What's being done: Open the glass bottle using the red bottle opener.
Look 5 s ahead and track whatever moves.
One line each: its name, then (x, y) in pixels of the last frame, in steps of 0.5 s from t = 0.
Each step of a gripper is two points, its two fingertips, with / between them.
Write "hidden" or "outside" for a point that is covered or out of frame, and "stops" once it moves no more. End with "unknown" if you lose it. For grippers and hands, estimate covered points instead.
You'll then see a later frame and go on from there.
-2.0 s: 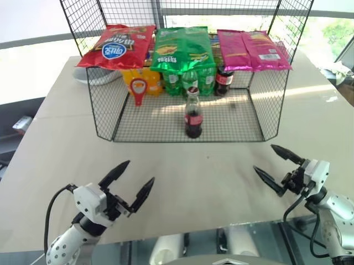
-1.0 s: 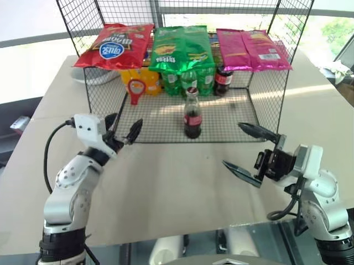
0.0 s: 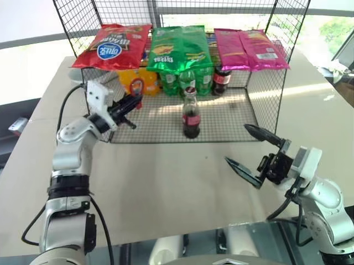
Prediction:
red bottle opener: (137, 92) (134, 92) (135, 91) (138, 95) (140, 99) (136, 112) (171, 114) (186, 116) (186, 117) (187, 117) (190, 119)
left gripper: (138, 94)/(143, 97) (138, 95)/(142, 97) (140, 93)/(144, 96) (142, 97)/(146, 99) (144, 100)/(148, 102) (142, 113)/(145, 115) (178, 116)/(181, 119) (191, 122)/(195, 124) (191, 116)/(195, 118) (189, 105)/(193, 107) (187, 104)/(191, 109)
right gripper: (244, 125)/(225, 157) (241, 126)/(222, 154) (237, 126)/(218, 150) (235, 129)/(218, 154) (233, 132)/(216, 157) (216, 140)/(205, 165) (189, 132)/(185, 145) (186, 132)/(179, 145) (185, 137)/(181, 142) (186, 134)/(181, 143) (187, 131)/(181, 142)

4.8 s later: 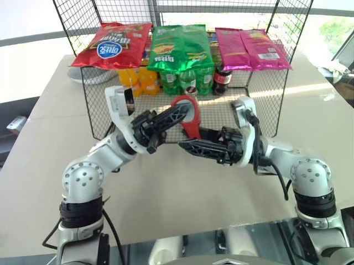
red bottle opener: (187, 116) (196, 122) (213, 128) (228, 130) (225, 118) (221, 118) (218, 122) (217, 122) (214, 123) (213, 120) (219, 121)
glass cola bottle: (191, 114) (191, 114) (192, 115) (191, 114) (199, 133) (203, 143) stops
red metal bottle cap: (190, 90) (190, 90) (191, 90) (190, 89) (200, 109) (207, 120) stops
left gripper: (188, 103)/(191, 106) (185, 104)/(191, 114) (186, 104)/(196, 119) (190, 102)/(203, 115) (202, 121)/(211, 135) (208, 130)/(216, 146) stops
right gripper: (185, 129)/(178, 144) (190, 133)/(185, 139) (205, 136)/(201, 139) (219, 137)/(216, 140) (223, 118)/(220, 124) (223, 113)/(220, 121) (220, 115)/(219, 125) (221, 114)/(220, 126) (219, 113)/(218, 126) (217, 110)/(217, 121) (222, 112)/(222, 124)

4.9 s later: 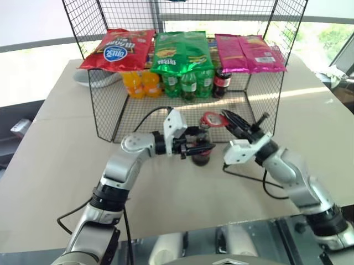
red bottle opener: (218, 120) (220, 127) (221, 125) (219, 114) (214, 122) (213, 121) (212, 120) (212, 117) (213, 114) (214, 104) (228, 134)
red metal bottle cap: (206, 120) (204, 118) (204, 118) (205, 118) (204, 119) (205, 119) (205, 119) (200, 116) (195, 113) (173, 157) (130, 144)
right gripper: (222, 110)/(222, 122) (223, 121)/(222, 131) (224, 120)/(221, 129) (222, 107)/(219, 118) (217, 115)/(215, 128) (216, 113)/(216, 125) (215, 109)/(217, 121) (215, 106)/(218, 118) (215, 102)/(218, 114) (215, 92)/(220, 104) (229, 131)/(228, 138)

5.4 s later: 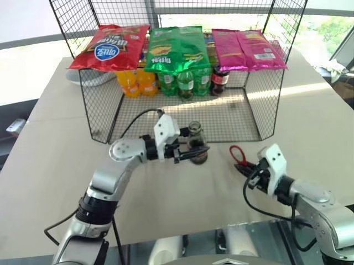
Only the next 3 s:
red bottle opener: (240, 157) (249, 153) (250, 153) stops
left gripper: (197, 131)/(210, 148) (199, 131)/(212, 148) (201, 129)/(212, 145) (200, 127)/(211, 144) (188, 125)/(199, 147) (149, 134)/(165, 150) (121, 158)/(141, 169)
right gripper: (240, 161)/(234, 165) (254, 151)/(231, 165) (256, 140)/(235, 157) (252, 117)/(232, 137) (246, 116)/(226, 136) (272, 133)/(251, 152) (305, 156)/(284, 176)

